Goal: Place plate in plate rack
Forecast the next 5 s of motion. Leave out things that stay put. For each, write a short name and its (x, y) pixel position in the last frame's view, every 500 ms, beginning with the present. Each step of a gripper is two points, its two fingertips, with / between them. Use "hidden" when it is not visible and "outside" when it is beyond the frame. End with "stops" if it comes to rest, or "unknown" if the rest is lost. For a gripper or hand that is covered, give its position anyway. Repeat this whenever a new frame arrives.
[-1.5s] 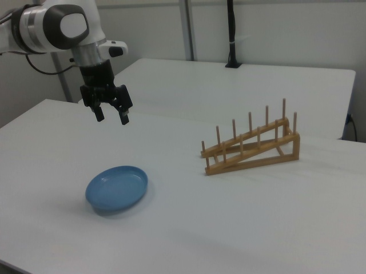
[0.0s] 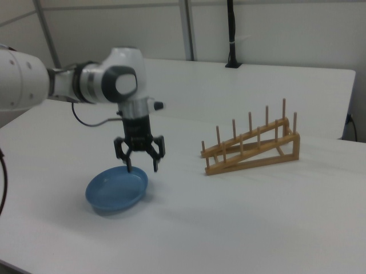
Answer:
blue plate: (117, 189) (118, 190) (119, 190) (126, 181) (140, 156) (181, 115) (215, 91) (229, 95) (242, 99) (250, 102) (250, 104)
robot gripper: (130, 172)/(156, 171) (136, 180)/(154, 180) (142, 188)/(152, 188) (151, 180)/(156, 181) (163, 151)/(167, 152) (201, 109)/(204, 110) (232, 85)/(235, 85) (243, 92)/(246, 92) (254, 99)/(258, 98) (260, 103)/(264, 102) (259, 103)/(262, 103)

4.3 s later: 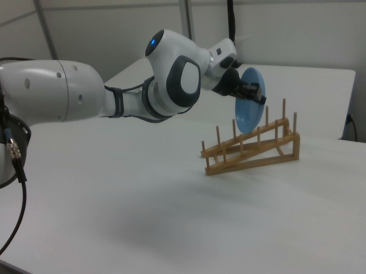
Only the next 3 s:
blue plate: (250, 101) (250, 103) (250, 108) (249, 118) (249, 122) stops
robot gripper: (261, 103)/(264, 102) (259, 103)/(263, 103) (253, 102)/(260, 102) (237, 100)/(254, 99) (198, 103)/(220, 104) (144, 109)/(167, 114) (112, 112)/(137, 119)

